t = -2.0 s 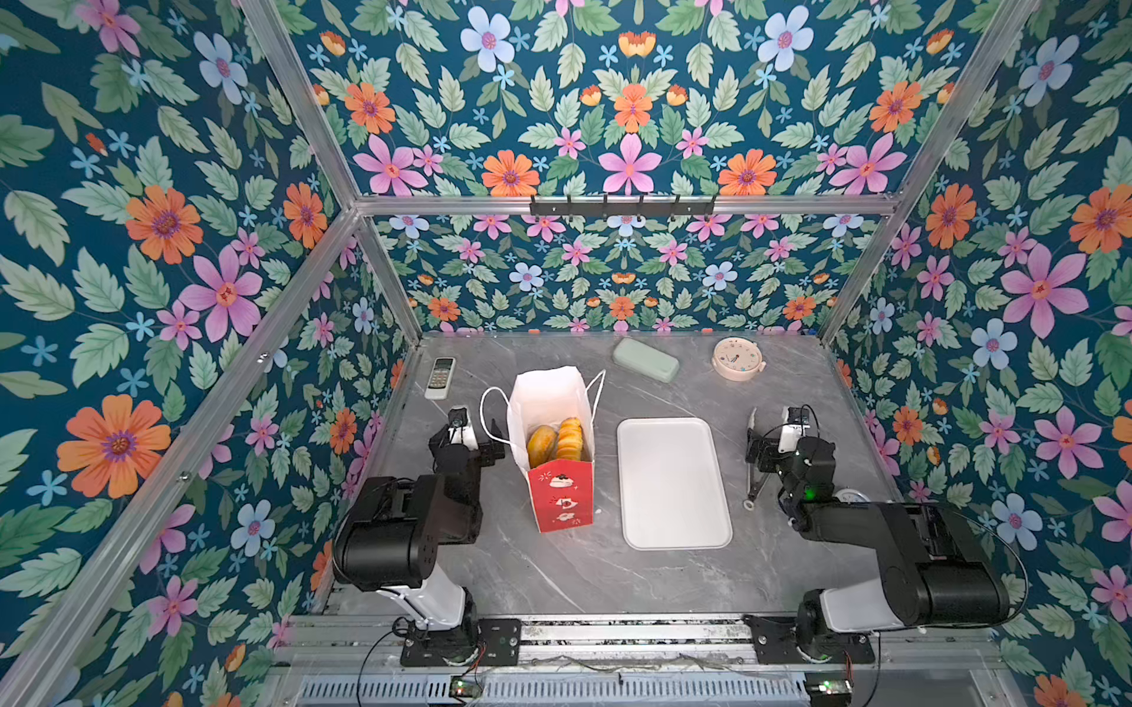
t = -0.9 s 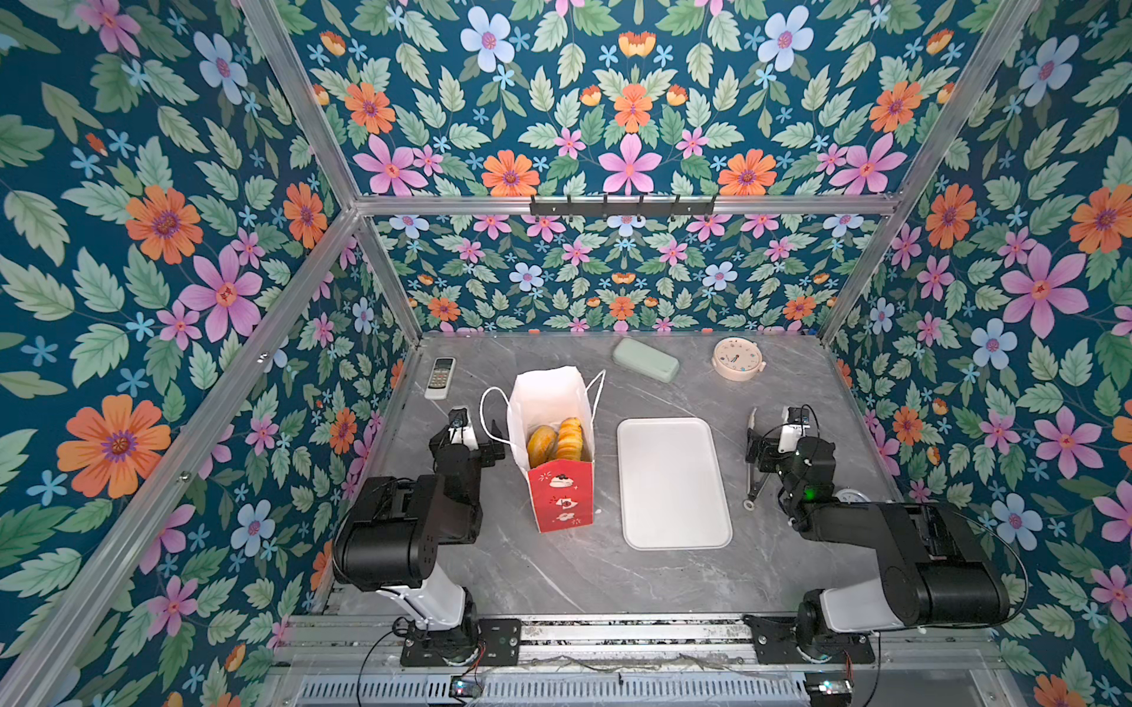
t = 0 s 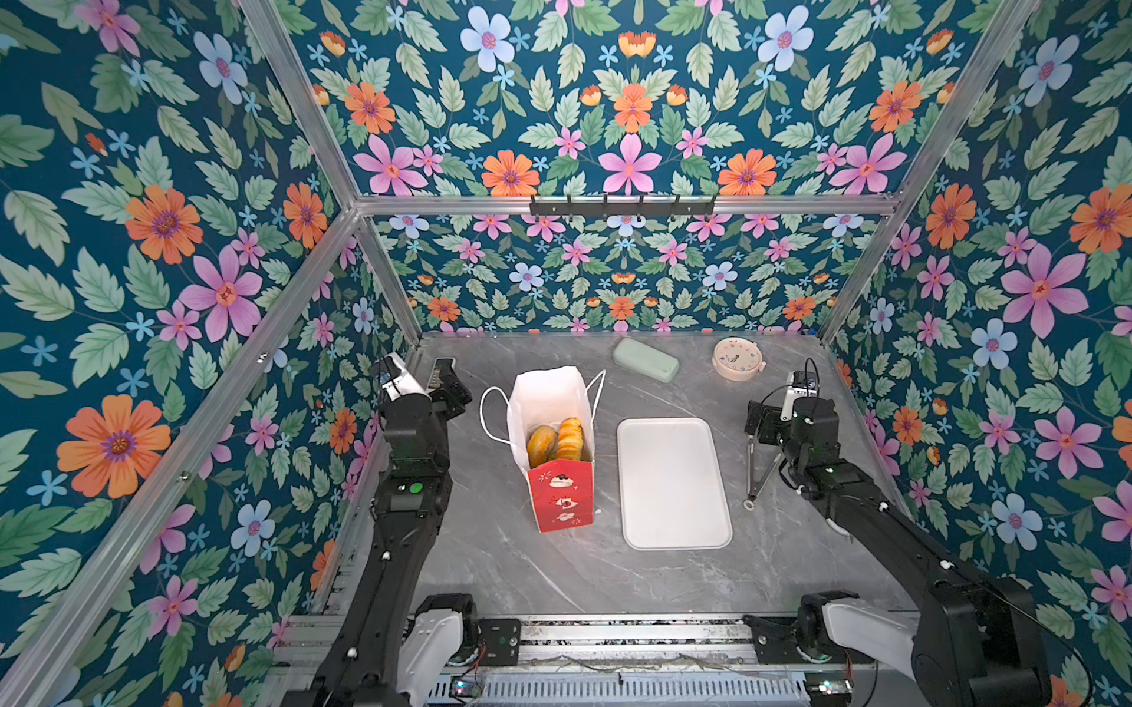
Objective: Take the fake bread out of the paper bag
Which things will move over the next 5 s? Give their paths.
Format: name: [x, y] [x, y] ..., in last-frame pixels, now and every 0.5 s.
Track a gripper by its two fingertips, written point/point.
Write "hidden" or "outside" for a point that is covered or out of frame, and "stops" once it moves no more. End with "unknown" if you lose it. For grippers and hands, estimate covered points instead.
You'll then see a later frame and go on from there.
red and white paper bag: [554, 449] [554, 449] [554, 449] [554, 449] [556, 449] [557, 446] [557, 418] [542, 371] [534, 352] [550, 376] [567, 405]
long striped bread: [570, 442] [570, 442] [570, 442] [570, 442] [570, 442] [573, 441] [570, 424] [551, 381] [535, 358] [549, 381] [557, 395]
ring-shaped bagel bread: [541, 445] [541, 445] [541, 445] [541, 445] [541, 445] [545, 440] [546, 411] [532, 364] [521, 345] [532, 366] hidden
robot's left gripper: [407, 386]/[446, 364] [467, 451]/[493, 435] [491, 461]/[516, 446] [499, 436]/[520, 423] [520, 422]/[536, 415] [523, 415]/[523, 415] [530, 373]/[530, 373] [523, 323]/[523, 323] [526, 319]/[526, 319] [556, 342]/[556, 342] [576, 371]/[576, 371]
robot's right gripper: [751, 404]/[796, 411] [742, 414]/[785, 421] [739, 418]/[781, 425] [740, 420]/[781, 427] [737, 420]/[779, 428] [737, 421]/[778, 428] [737, 420]/[778, 427] [737, 420]/[778, 427] [739, 419]/[781, 426] [735, 424]/[776, 433] [743, 454]/[786, 468]

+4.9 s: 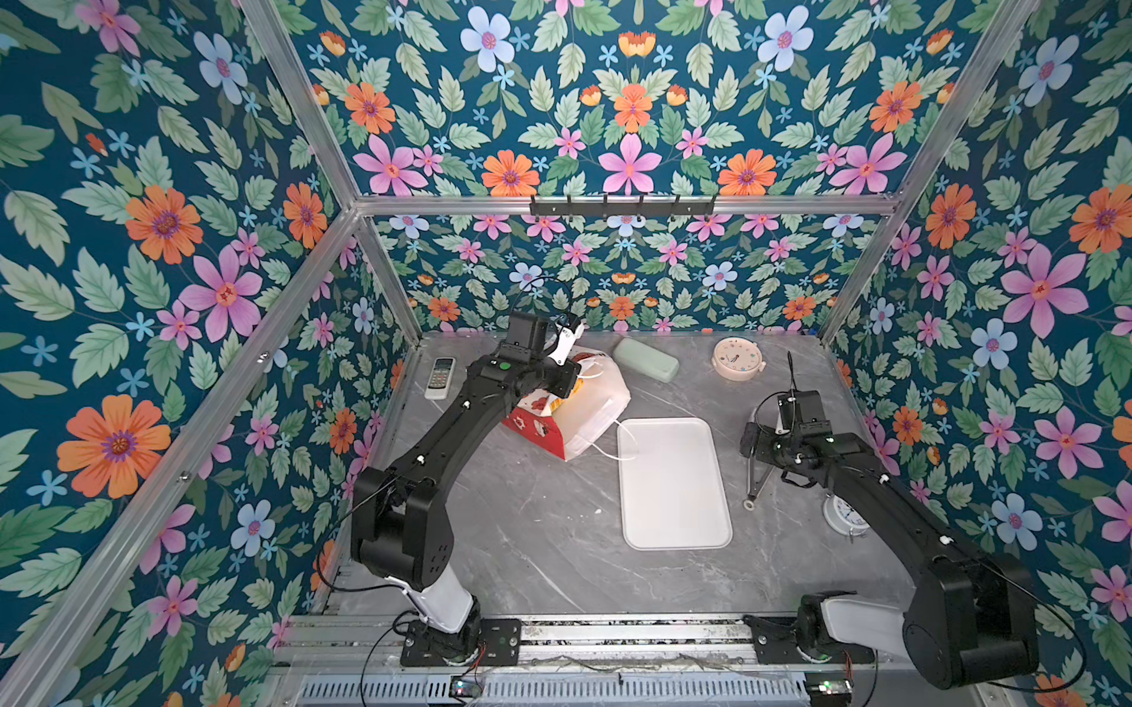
metal tongs with cream tips: [757, 458] [758, 458] [760, 459] [763, 461] [749, 464] [676, 459] [628, 458] [612, 454] [602, 443] [594, 434] [587, 429]
robot's right gripper: [743, 443]/[786, 456] [741, 474]/[780, 489] [743, 471]/[776, 487] [755, 477]/[772, 486] [754, 477]/[764, 480] [675, 474]/[683, 470] [635, 486]/[642, 482] [606, 470]/[613, 471] [595, 458]/[602, 462] [590, 449]/[597, 456] [585, 439]/[594, 447]

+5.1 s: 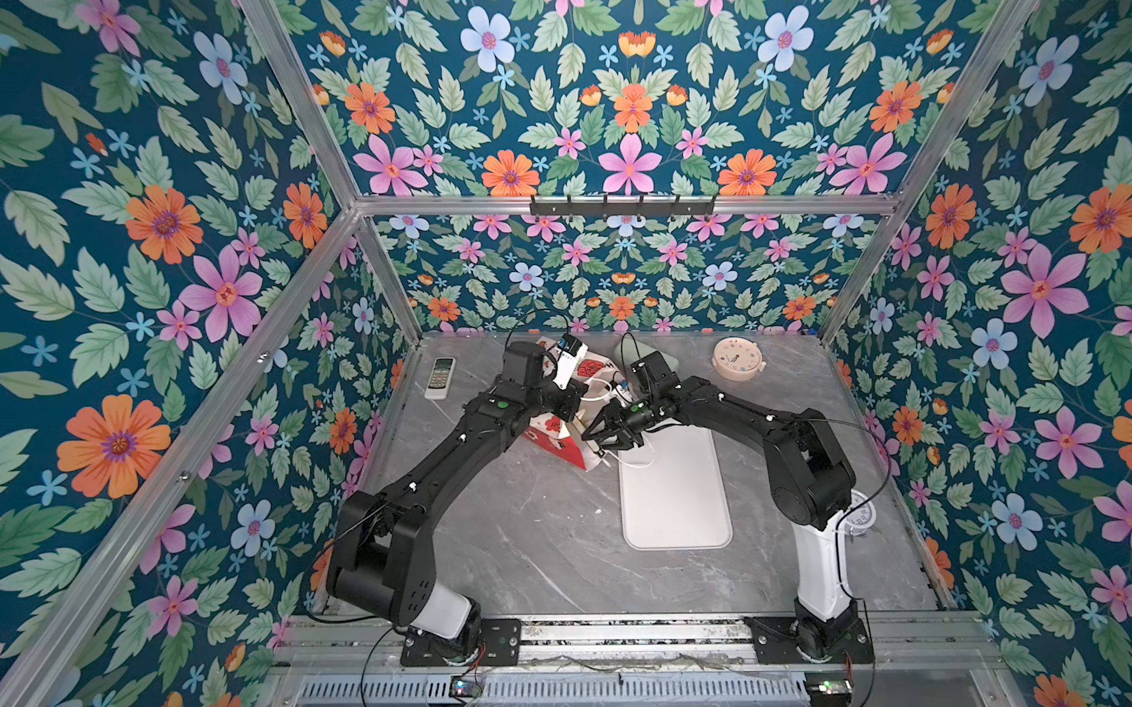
long striped bread: hidden hidden hidden [582, 408] [591, 407] [628, 417] [668, 454] [664, 460] stops
metal tongs with cream tips: [585, 428] [582, 428] [585, 429] [599, 433] [615, 439] [653, 458] [682, 486] [676, 490] [663, 475] [647, 454] [643, 440]
robot's left gripper: [588, 387]/[588, 387] [589, 384]/[589, 384] [588, 381]/[588, 381] [584, 375]/[584, 375] stops
robot's right gripper: [583, 437]/[591, 445] [579, 440]/[588, 447] [585, 439]/[589, 443] [600, 445]/[606, 448] [617, 450]/[623, 453] [652, 471]/[658, 473] [680, 507]/[687, 511] [666, 504]/[677, 510] [673, 502]/[688, 511] [658, 472]/[672, 476] [658, 455]/[669, 456]

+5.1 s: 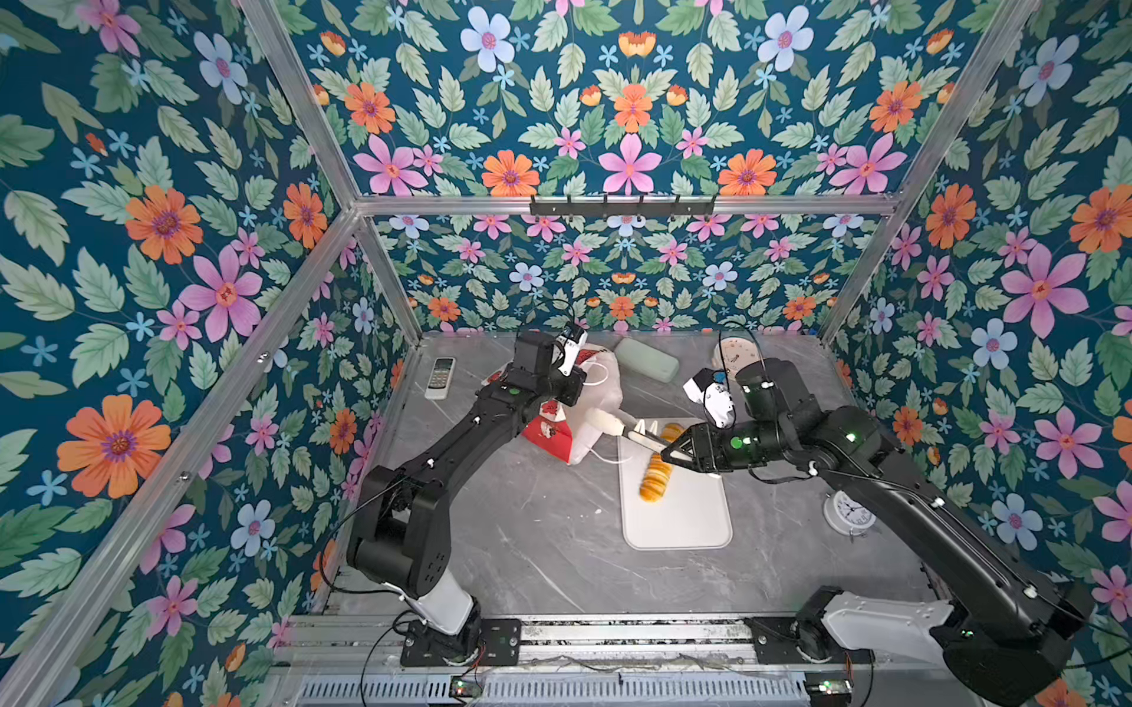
metal tongs with cream tips: [644, 438] [635, 436] [622, 431] [608, 418] [598, 405] [590, 399] [584, 395] [582, 394] [593, 400] [611, 410] [627, 420]
robot's right gripper: [663, 455]/[674, 455] [657, 464]/[668, 463] [630, 441]/[640, 440] [618, 428]/[628, 425] [615, 417]/[629, 411] [608, 411]/[621, 405] [601, 410]/[614, 404] [603, 407]/[613, 403] [603, 410]/[613, 407] [619, 425]/[628, 422] [635, 437]/[645, 433]

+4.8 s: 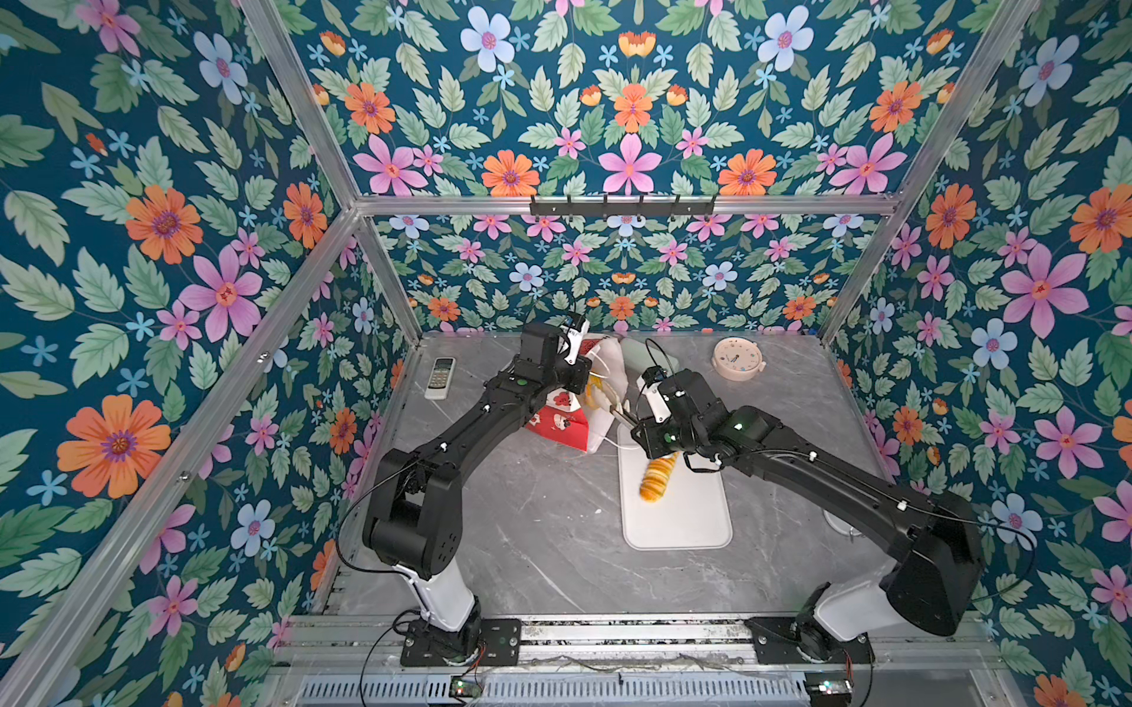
ring-shaped bagel bread: [589, 387] [591, 394] [607, 419] [602, 430] [600, 433] [602, 432] [603, 431] stops
metal tongs with cream tips: [623, 417] [631, 424] [651, 438] [643, 436] [651, 457] [652, 466] [644, 472] [641, 471] [637, 470] [634, 464] [636, 456]
robot's right gripper: [633, 433]/[643, 430] [639, 441]/[649, 437] [659, 456]/[668, 453] [642, 448]/[651, 446] [666, 478]/[675, 473] [673, 490]/[684, 480] [671, 495]/[682, 482] [669, 491]/[680, 476] [665, 491]/[675, 475] [658, 484]/[666, 469] [657, 477]/[663, 466]

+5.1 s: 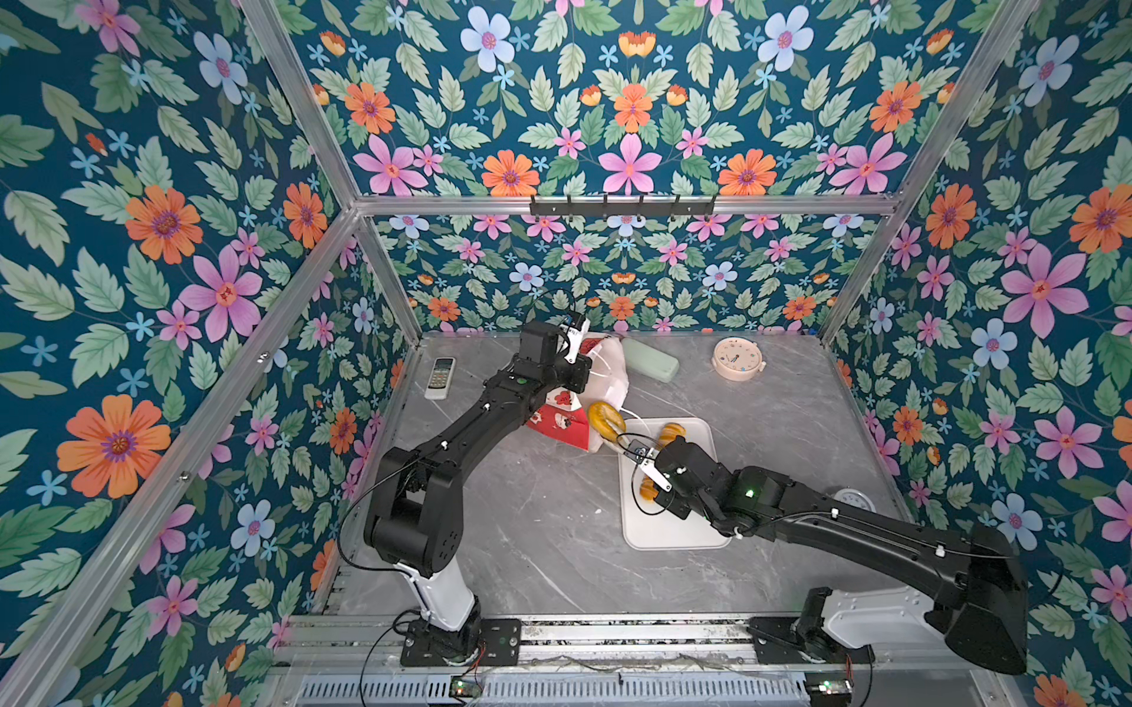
ring-shaped bagel bread: [605, 421] [642, 426] [683, 445] [693, 472] stops
metal tongs with cream tips: [637, 454] [676, 470] [704, 488] [716, 509] [729, 521] [731, 521] [726, 517] [702, 493] [652, 445] [622, 425] [614, 404]
robot's right gripper: [658, 476]/[664, 466] [691, 498]/[700, 492] [717, 525]/[723, 526] [723, 542]/[728, 546] [734, 558]/[744, 566] [736, 555]/[746, 563] [738, 544]/[748, 549] [726, 536]/[736, 539] [662, 469]/[674, 465] [631, 446]/[640, 442] [620, 418]/[630, 414]

